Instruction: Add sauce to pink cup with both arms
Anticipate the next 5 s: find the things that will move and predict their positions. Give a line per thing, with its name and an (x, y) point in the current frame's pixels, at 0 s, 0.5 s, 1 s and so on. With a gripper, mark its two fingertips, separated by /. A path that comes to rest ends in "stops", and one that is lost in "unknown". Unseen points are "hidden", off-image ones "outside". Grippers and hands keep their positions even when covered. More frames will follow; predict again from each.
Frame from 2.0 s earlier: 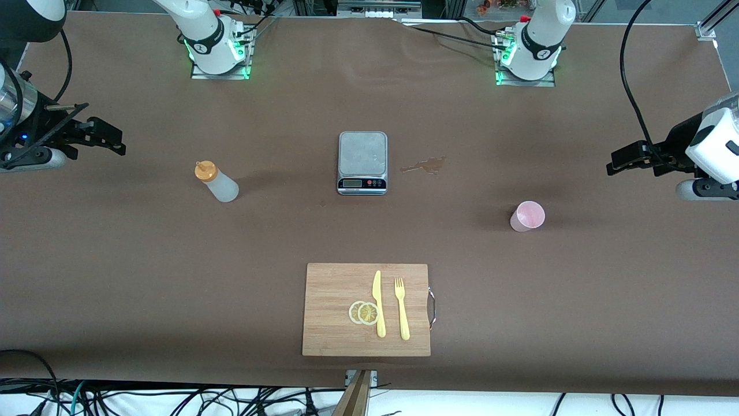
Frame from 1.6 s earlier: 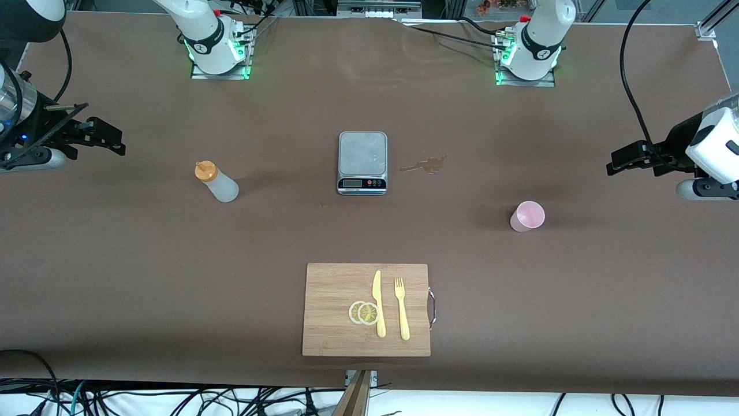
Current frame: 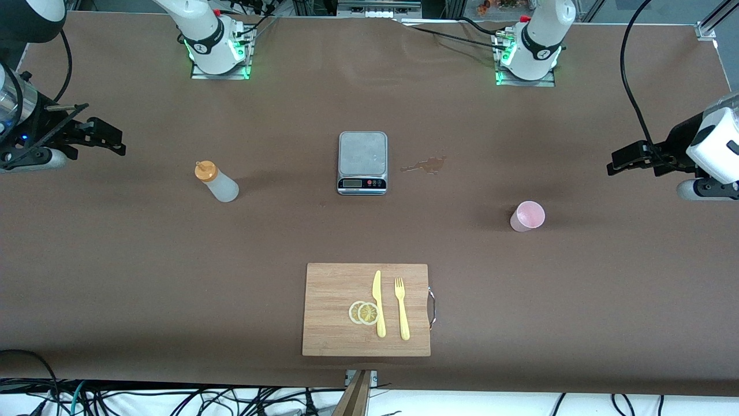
pink cup: (528, 216) (528, 216) (528, 216) (528, 216) (528, 216) (528, 216) (523, 216) (503, 218) (436, 192) (372, 146) hidden
robot's left gripper: (610, 170)/(653, 171) (610, 173)/(652, 173) (592, 196)/(631, 195) (555, 223)/(588, 222) (538, 221)/(567, 221) (530, 216)/(557, 216) (536, 217)/(541, 216) (527, 220)/(528, 220) (450, 194)/(451, 194) (386, 149)/(387, 149) (365, 136)/(366, 136)

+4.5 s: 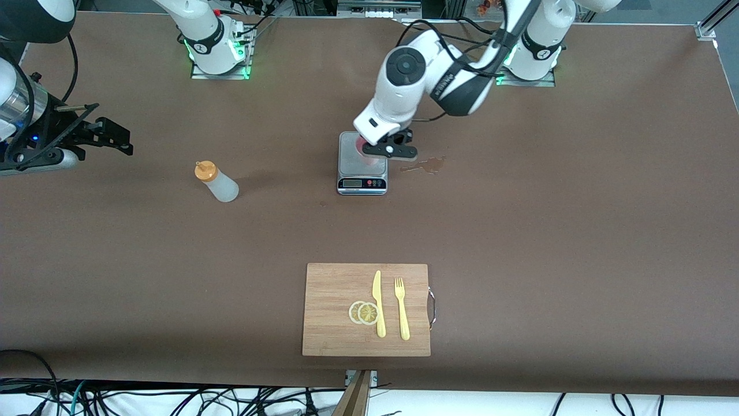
robot's left gripper: (383, 147)/(383, 147) (365, 136)/(366, 136) (367, 139)/(371, 140) (361, 147)/(388, 147) (385, 157)/(421, 156) (467, 180)/(506, 182) (577, 178)/(618, 175) (617, 167)/(661, 168) stops
robot's right gripper: (85, 156)/(129, 152) (85, 156)/(129, 152) (85, 156)/(129, 152) (84, 156)/(128, 152) (84, 156)/(128, 152) (84, 156)/(127, 152) (93, 152)/(135, 147) (104, 159)/(140, 141) (118, 182)/(134, 152) (142, 194)/(143, 159) (179, 200)/(174, 168)

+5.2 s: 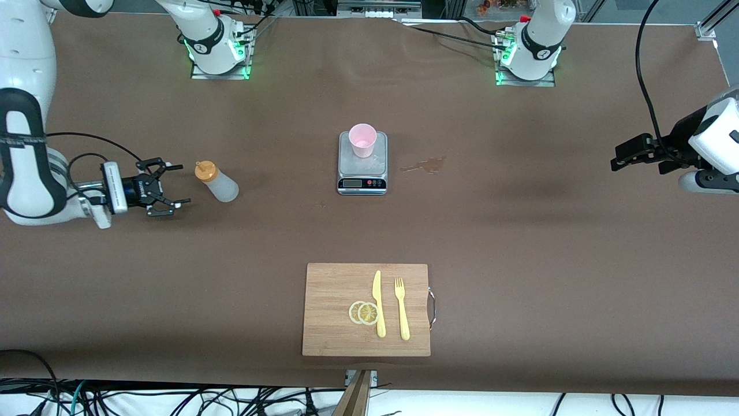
sauce bottle with orange cap: (218, 183) (221, 183) (223, 183) (239, 176) (259, 168) (277, 160) (294, 152) (309, 145) (314, 137) (316, 129) (314, 129)
robot's right gripper: (191, 198)/(184, 167) (221, 200)/(213, 172) (228, 188)/(223, 174) (221, 183)/(216, 171) (236, 175)/(230, 162) (280, 168)/(276, 155) (303, 157)/(300, 145) (312, 150)/(310, 138) (314, 146)/(313, 135) (317, 136)/(317, 126) (315, 137)/(315, 127)

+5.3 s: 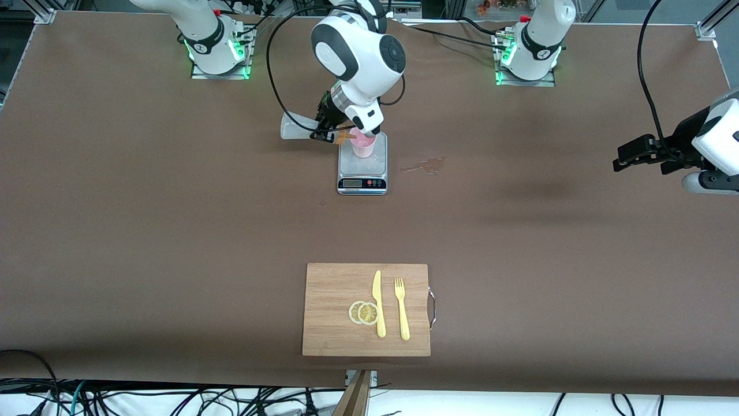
sauce bottle with orange cap: (313, 131) (314, 134) (296, 139) (281, 146) (243, 157) (228, 166) (223, 174) stops
robot's right gripper: (313, 138)/(314, 127) (315, 142)/(317, 132) (303, 143)/(304, 132) (281, 154)/(282, 142) (244, 162)/(242, 150) (232, 170)/(229, 160) (229, 178)/(224, 166) (213, 191)/(203, 163) (169, 192)/(159, 160) (142, 188)/(135, 154) (116, 182)/(128, 152)

